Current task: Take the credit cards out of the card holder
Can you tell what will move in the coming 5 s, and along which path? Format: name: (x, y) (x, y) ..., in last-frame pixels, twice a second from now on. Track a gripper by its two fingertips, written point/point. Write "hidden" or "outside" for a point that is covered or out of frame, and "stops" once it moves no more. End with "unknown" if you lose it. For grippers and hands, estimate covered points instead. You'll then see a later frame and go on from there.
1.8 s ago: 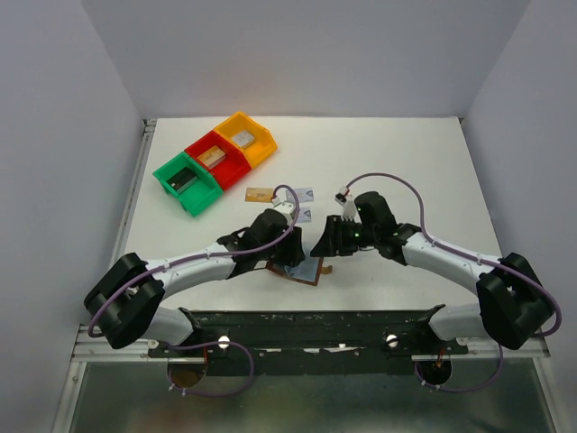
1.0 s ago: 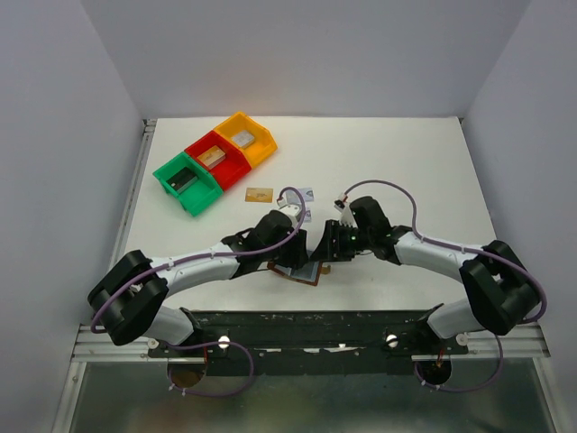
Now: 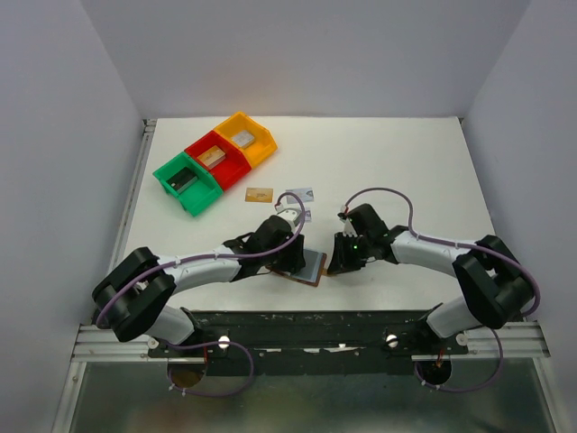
robot's left gripper: (291, 260)/(306, 264) (296, 255)/(313, 260) (297, 257)/(314, 263) (298, 257)/(316, 264) (299, 255)/(317, 262) (297, 255)/(314, 261) (291, 251)/(308, 256) (297, 253)/(300, 254) (300, 254)/(300, 254) (304, 253)/(304, 253) (305, 252)/(305, 252)
robot's right gripper: (329, 271)/(332, 271) (330, 265)/(330, 265) (328, 264)/(328, 264) (328, 263)/(328, 263) (327, 263)/(327, 263) (327, 263)/(327, 263) (327, 262)/(327, 262) (328, 263)/(328, 263) (324, 252)/(334, 250) (308, 260)/(318, 260) (301, 266)/(308, 266)

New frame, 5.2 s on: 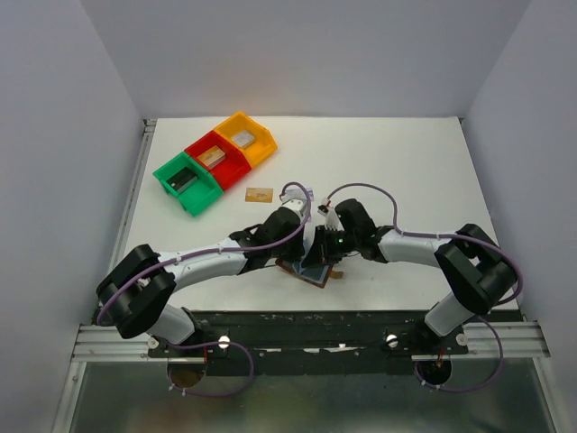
robot's left gripper: (305, 252)/(305, 252) (298, 250)/(308, 252) (300, 252)/(300, 252) (299, 253)/(299, 253) (297, 254)/(297, 254) (288, 255)/(290, 255) (284, 260)/(284, 260) (281, 262)/(285, 262) (278, 259)/(284, 259) (284, 251)/(287, 251) (285, 260)/(286, 260)
robot's right gripper: (303, 265)/(304, 265) (309, 264)/(309, 264) (316, 266)/(316, 266) (320, 255)/(329, 254) (303, 260)/(307, 260) (305, 263)/(311, 263) (301, 249)/(308, 249) (297, 262)/(303, 262) stops

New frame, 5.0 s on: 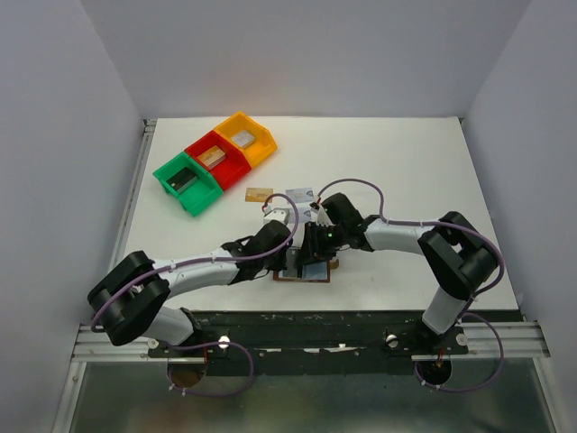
black credit card: (293, 263) (293, 262) (293, 262) (292, 262) (292, 262) (292, 262) (293, 261) (295, 259) (299, 257) (305, 258) (312, 259)
robot's right gripper: (297, 262)/(305, 262) (296, 262)/(305, 262) (295, 262)/(302, 263) (295, 262)/(303, 263) (295, 261)/(303, 263) (297, 261)/(303, 263) (301, 261)/(302, 261) (305, 256)/(305, 256) (308, 254)/(308, 254) (312, 255)/(312, 255) (320, 255)/(320, 255)

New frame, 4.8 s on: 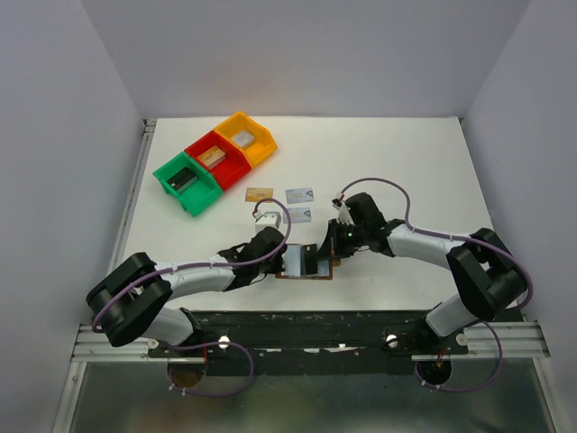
black credit card: (309, 260) (317, 256) (322, 246) (310, 255) (302, 262) (300, 265) (296, 261) (278, 238) (268, 223) (269, 223) (281, 215)
robot's left gripper: (283, 262)/(283, 262) (281, 262)/(282, 262) (277, 243)/(296, 244) (262, 218)/(281, 222) (286, 237)/(292, 252) (292, 245)/(294, 252) (294, 249)/(294, 249) (266, 229)/(266, 229) (251, 216)/(251, 216) stops
robot's right gripper: (317, 256)/(317, 256) (324, 253)/(324, 253) (328, 243)/(328, 243) (318, 246)/(318, 246) (310, 261)/(310, 261) (308, 260)/(308, 260) (307, 262)/(307, 259) (312, 233)/(318, 226) (295, 229)/(298, 225) (285, 230)/(288, 227) (283, 229)/(283, 229)

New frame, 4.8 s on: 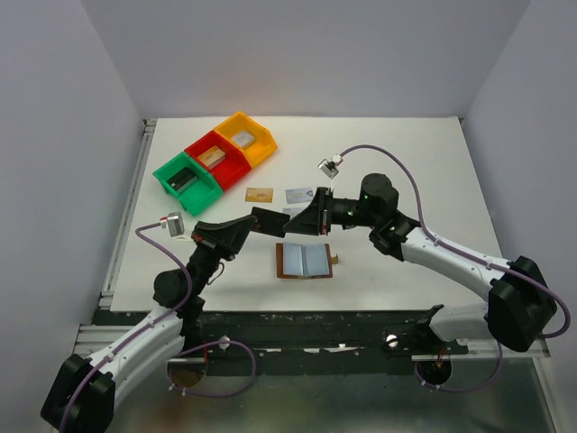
black credit card: (270, 223) (297, 203) (325, 184) (337, 185) (337, 193) (333, 196) (328, 198) stops
robot's left gripper: (253, 215)/(253, 215) (247, 208)/(253, 214) (241, 217)/(256, 212) (247, 228)/(263, 228) (260, 235)/(275, 237) (261, 236)/(276, 237) (259, 237)/(276, 236) (262, 237)/(285, 231) (271, 244)/(294, 240) (278, 246)/(293, 244) (285, 248)/(305, 248)
robot's right gripper: (284, 229)/(285, 228) (302, 213)/(302, 213) (338, 181)/(338, 181) (348, 186)/(348, 186) (344, 193)/(344, 193) (343, 195)/(346, 196) (354, 190)/(359, 192) (324, 212)/(352, 208) (326, 246)/(348, 242) (340, 260)/(340, 260) (328, 250)/(328, 250)

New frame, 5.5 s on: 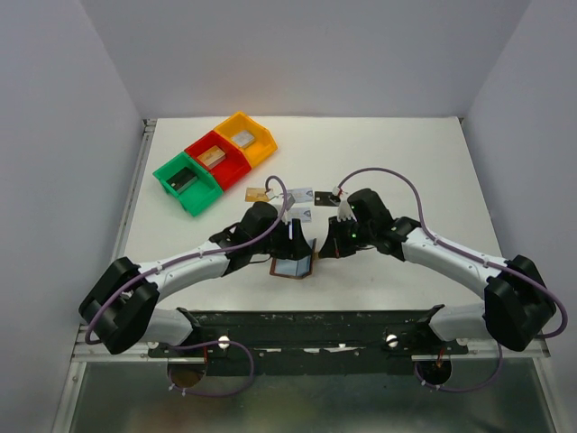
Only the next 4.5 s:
brown card holder: (294, 260) (294, 259) (295, 259) (295, 259) (296, 258) (297, 257) (299, 256) (300, 256) (304, 257) (309, 258)
robot's left gripper: (297, 249)/(313, 251) (297, 252)/(311, 254) (296, 255)/(307, 257) (292, 250)/(309, 252) (297, 252)/(313, 255) (301, 252)/(313, 254) (299, 251)/(314, 253) (297, 248)/(309, 250) (290, 252)/(296, 253) (286, 251)/(292, 252)
robot's right gripper: (321, 254)/(321, 254) (321, 254)/(321, 254) (321, 253)/(321, 253) (321, 253)/(321, 253) (324, 251)/(324, 251) (324, 251)/(324, 251) (327, 249)/(327, 249) (329, 251)/(329, 251) (334, 253)/(335, 252) (337, 247)/(353, 244)

